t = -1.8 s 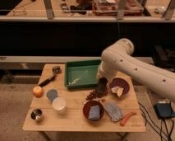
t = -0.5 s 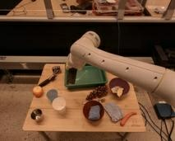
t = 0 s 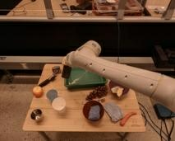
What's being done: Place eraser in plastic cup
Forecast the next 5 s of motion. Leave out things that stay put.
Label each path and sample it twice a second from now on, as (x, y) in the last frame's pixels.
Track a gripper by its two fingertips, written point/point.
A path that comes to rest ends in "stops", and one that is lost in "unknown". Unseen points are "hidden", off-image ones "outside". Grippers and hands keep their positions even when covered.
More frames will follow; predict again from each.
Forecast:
black eraser: (66, 70) (55, 67) (54, 68) (53, 70) (52, 71) (52, 71) (52, 71) (51, 72) (51, 75) (50, 80) (49, 83)
robot's right gripper: (68, 63)/(66, 63) (56, 61)/(55, 61) (55, 62)/(54, 62) (53, 66)/(52, 66) (53, 66)/(52, 66) (53, 66)/(52, 66) (53, 66)/(52, 66) (53, 66)/(52, 66) (51, 70)/(50, 70) (50, 74)/(49, 75) (48, 78)/(47, 79)

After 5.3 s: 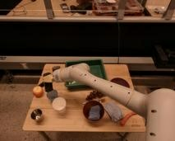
black eraser: (48, 83) (50, 82) (50, 82) (49, 87) (49, 87) (49, 87) (48, 87) (49, 88) (50, 89) stops
robot's right gripper: (47, 78)/(46, 78) (49, 76)/(49, 77) (49, 77)/(48, 77) (48, 82)/(47, 83) (48, 83)/(47, 84) (47, 82)/(47, 83) (46, 83)/(46, 83) (47, 84)/(46, 85) (48, 84)/(47, 85) (51, 82)/(48, 85) (54, 78)/(44, 88)

